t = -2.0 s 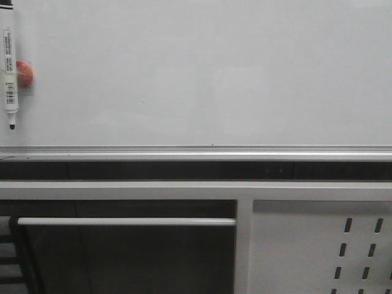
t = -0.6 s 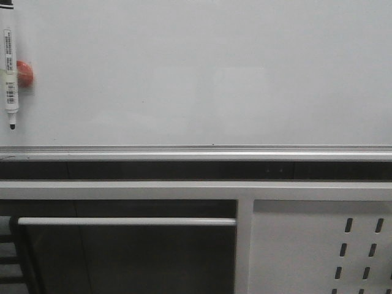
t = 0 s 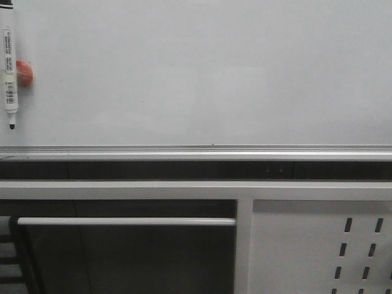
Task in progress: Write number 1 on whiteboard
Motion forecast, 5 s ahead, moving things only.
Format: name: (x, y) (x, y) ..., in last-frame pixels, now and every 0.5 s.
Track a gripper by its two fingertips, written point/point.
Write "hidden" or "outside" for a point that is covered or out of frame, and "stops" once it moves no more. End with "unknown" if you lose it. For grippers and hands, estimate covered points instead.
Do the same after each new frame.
white marker with red magnet: (9, 62) (9, 62) (9, 62) (9, 62) (9, 62) (9, 62) (9, 62) (9, 62) (13, 57) (19, 51) (25, 44)
left gripper: outside outside outside outside outside outside (7, 81)/(0, 80) (15, 81)/(5, 80) (24, 78)/(13, 75) (31, 74)/(21, 70) (38, 69)/(28, 65)

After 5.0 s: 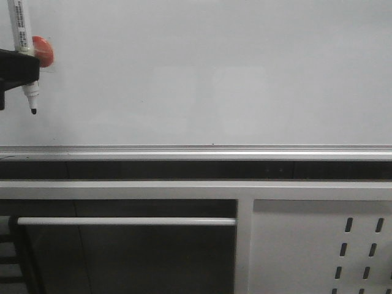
white marker with red magnet: (25, 44) (59, 75) (91, 122) (128, 114) (167, 92) (194, 88) (220, 74) (227, 78) (232, 80) (237, 73) (282, 43)
left gripper: (38, 69)/(28, 65) (51, 109)/(39, 87) (69, 154)/(63, 126) (105, 146)/(100, 120) (145, 125)/(139, 101) (174, 119)/(167, 95) (200, 106)/(192, 82) (205, 112)/(197, 86) (207, 114)/(200, 89) (169, 116)/(147, 69) (104, 60)/(89, 32)
right gripper: outside outside outside outside (250, 24)/(277, 53) (240, 44)/(268, 69) (236, 53)/(263, 77) (235, 53)/(262, 75) (239, 56)/(261, 75) (244, 51)/(264, 67) (274, 24)/(294, 39)

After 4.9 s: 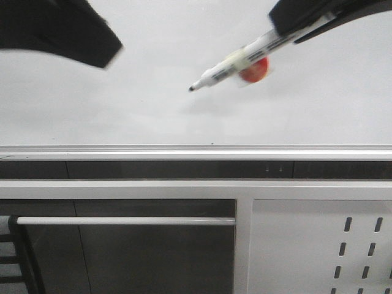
white marker with red magnet: (263, 48) (356, 25) (383, 37) (384, 31) (386, 25) (387, 20) (387, 20) (386, 29) (327, 61) (315, 41) (325, 30)
left gripper: (119, 50)/(104, 23) (47, 101)/(28, 69) (71, 103)/(54, 73) outside outside outside outside outside outside outside outside
right gripper: (274, 24)/(294, 39) outside outside outside outside outside outside outside (345, 72)/(358, 75) (348, 45)/(362, 48) (356, 34)/(369, 38)

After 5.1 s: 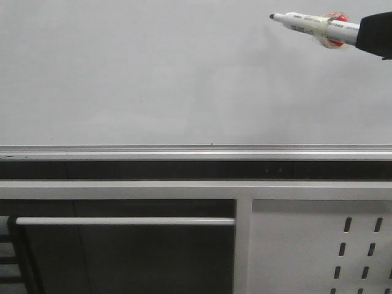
white marker with red magnet: (327, 29) (317, 31) (290, 70) (283, 116) (279, 130) (322, 156) (327, 186) (286, 134) (227, 85) (245, 95) (246, 98)
left gripper: outside outside outside outside outside outside outside outside (7, 107)/(0, 34) (102, 147)/(88, 58) (167, 142)/(149, 66)
right gripper: (358, 33)/(371, 37) (342, 34)/(355, 37) (311, 77)/(325, 75) (301, 122)/(314, 118) (296, 135)/(309, 132) (367, 162)/(380, 154) (383, 170)/(380, 154) (307, 108)/(331, 110) (229, 57)/(261, 66) (241, 69)/(273, 76) (244, 70)/(276, 78)

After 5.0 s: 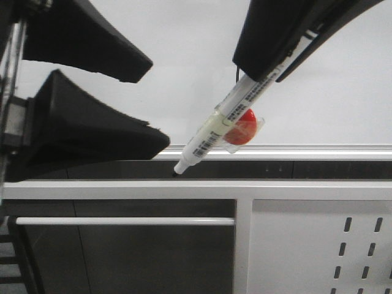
white marker with red magnet: (246, 98) (214, 49) (223, 53) (233, 61) (242, 65) (240, 61) (204, 47) (122, 22) (83, 31) (89, 27) (97, 34)
left gripper: (167, 142)/(149, 66) (192, 89)/(163, 32) (218, 123)/(190, 73) (217, 115)/(198, 85) (217, 112)/(205, 90) (219, 107)/(207, 86) (195, 85)/(182, 70) (128, 54)/(112, 46) (108, 71)/(89, 55) (121, 65)/(96, 50) (117, 59)/(93, 52)
right gripper: (244, 70)/(276, 78) (221, 12)/(249, 24) (224, 17)/(255, 30) (234, 26)/(266, 38) (242, 32)/(274, 41) (236, 30)/(282, 42) (227, 28)/(293, 43) outside outside outside outside

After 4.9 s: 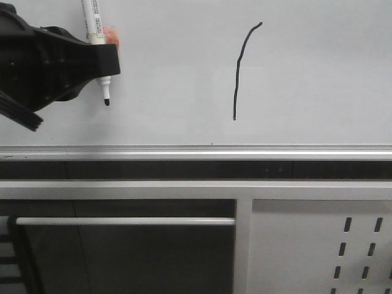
white marker with red magnet: (97, 34) (97, 34) (97, 34) (98, 36) (103, 45) (106, 50) stops
left gripper: (118, 59)/(93, 51) (115, 59)/(92, 52) (111, 58)/(91, 52) (108, 58)/(90, 52) (109, 56)/(88, 50) (110, 55)/(87, 49) (109, 55)/(86, 49) (109, 55)/(86, 49) (109, 55)/(86, 49) (107, 57)/(86, 51) (94, 66)/(91, 56)

